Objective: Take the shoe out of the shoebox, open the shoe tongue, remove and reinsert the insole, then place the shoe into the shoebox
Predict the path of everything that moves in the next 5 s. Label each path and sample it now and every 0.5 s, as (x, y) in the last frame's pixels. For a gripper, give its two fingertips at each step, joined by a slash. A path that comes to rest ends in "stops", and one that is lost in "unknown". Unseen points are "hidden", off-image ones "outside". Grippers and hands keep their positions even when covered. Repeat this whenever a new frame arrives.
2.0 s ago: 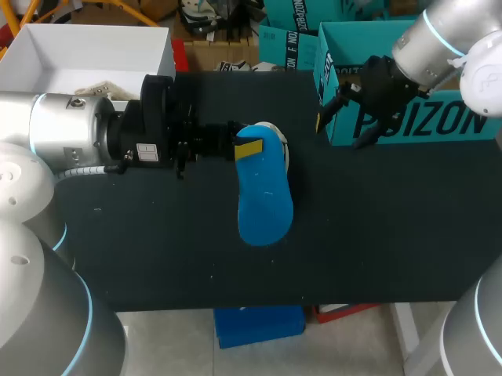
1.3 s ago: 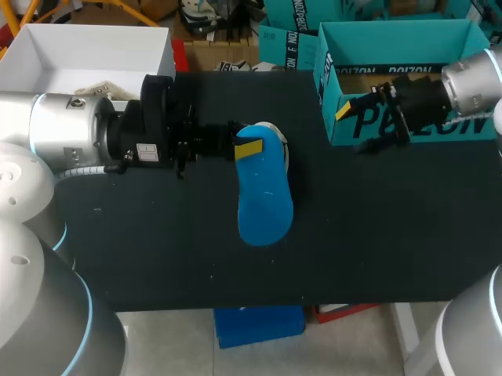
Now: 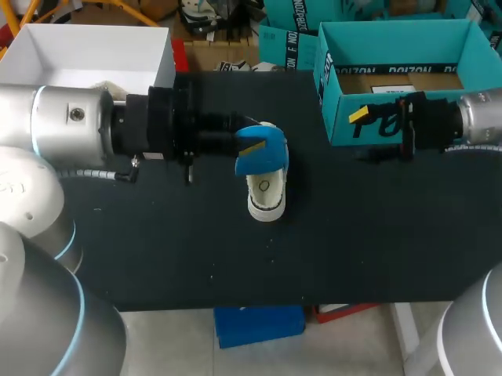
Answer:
white insole with blue underside: (262, 150) (256, 120) (254, 143) (251, 165) (248, 188) (255, 189) (256, 198) (253, 208) (260, 192) (264, 170) (268, 163)
robot's left gripper: (267, 127)/(267, 133) (264, 117)/(263, 123) (274, 126)/(273, 132) (271, 180)/(270, 185) (261, 219)/(261, 223) (267, 215)/(267, 219) (272, 230)/(272, 234) (272, 248)/(272, 250) (277, 233)/(277, 235) (281, 209)/(280, 211) (284, 201)/(284, 203)

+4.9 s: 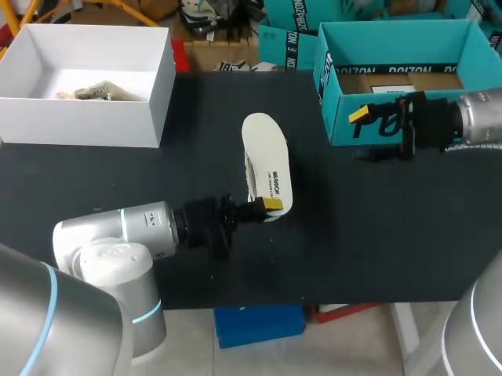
robot's left gripper: (284, 201)/(283, 203) (284, 201)/(284, 203) (284, 201)/(284, 203) (284, 201)/(284, 203) (284, 201)/(284, 203) (284, 201)/(284, 203) (284, 201)/(284, 203) (281, 192)/(278, 203) (264, 170)/(249, 198) (257, 131)/(233, 163) (270, 123)/(234, 142)
robot's right gripper: (349, 120)/(353, 152) (343, 123)/(347, 154) (319, 129)/(323, 157) (294, 134)/(300, 162) (280, 140)/(286, 168) (277, 153)/(279, 167) (275, 163)/(275, 165) stops

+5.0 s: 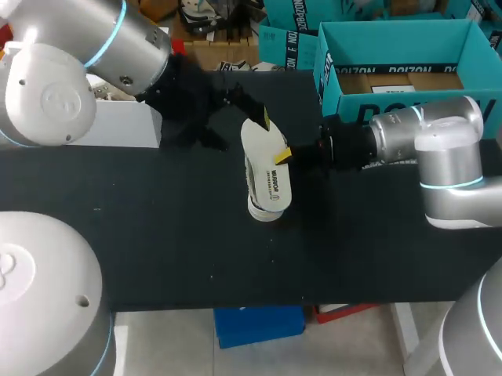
robot's left gripper: (270, 123)/(234, 142) (279, 128)/(237, 145) (298, 128)/(253, 144) (305, 136)/(259, 148) (302, 134)/(258, 144) (292, 117)/(249, 126) (282, 96)/(242, 107) (282, 90)/(242, 102) (286, 101)/(245, 112) (290, 124)/(247, 136) (287, 147)/(241, 160)

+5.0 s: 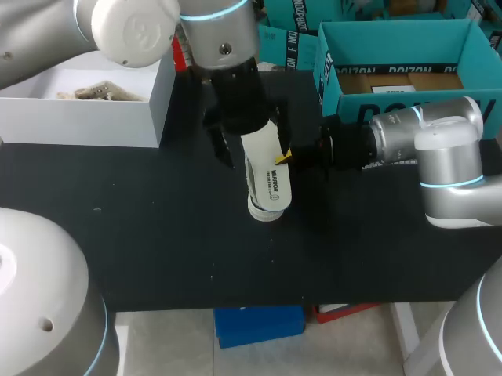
robot's left gripper: (286, 149)/(241, 162) (290, 145)/(245, 162) (270, 136)/(233, 163) (257, 136)/(234, 171) (251, 137)/(235, 176) (252, 151)/(238, 187) (224, 155)/(221, 189) (235, 145)/(236, 178) (249, 134)/(247, 166) (258, 127)/(256, 158) (261, 135)/(260, 149)

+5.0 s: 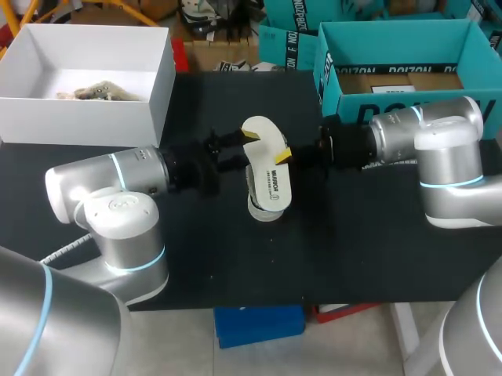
white insole with blue underside: (267, 163) (267, 165) (258, 181) (249, 210) (242, 226) (235, 234) (233, 237) (230, 231) (243, 215) (252, 204) (256, 195)
robot's left gripper: (260, 133)/(259, 149) (263, 149)/(262, 151) (255, 162)/(255, 164) (248, 194)/(247, 196) (242, 208)/(241, 210) (237, 214)/(236, 216) (237, 219)/(236, 221) (235, 210)/(234, 211) (247, 196)/(246, 198) (259, 185)/(257, 187) (260, 179)/(258, 180)
robot's right gripper: (275, 163)/(275, 164) (274, 163)/(275, 165) (279, 148)/(288, 169) (307, 153)/(326, 182) (336, 165)/(357, 198) (352, 169)/(374, 206) (350, 175)/(372, 213) (350, 177)/(372, 215) (349, 177)/(371, 215) stops

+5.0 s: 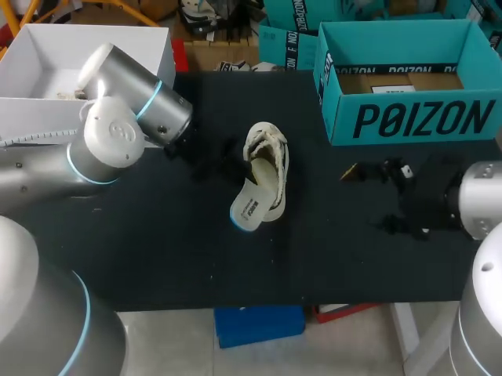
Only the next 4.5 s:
white insole with blue underside: (256, 195) (260, 190) (261, 185) (262, 180) (261, 178) (261, 178) (261, 178) (261, 177) (261, 176) (261, 173)
robot's left gripper: (260, 179)/(258, 180) (266, 173)/(264, 174) (268, 166)/(266, 167) (265, 162)/(263, 163) (267, 160)/(266, 161) (270, 158)/(264, 163) (267, 167)/(259, 172) (263, 173)/(261, 175) stops

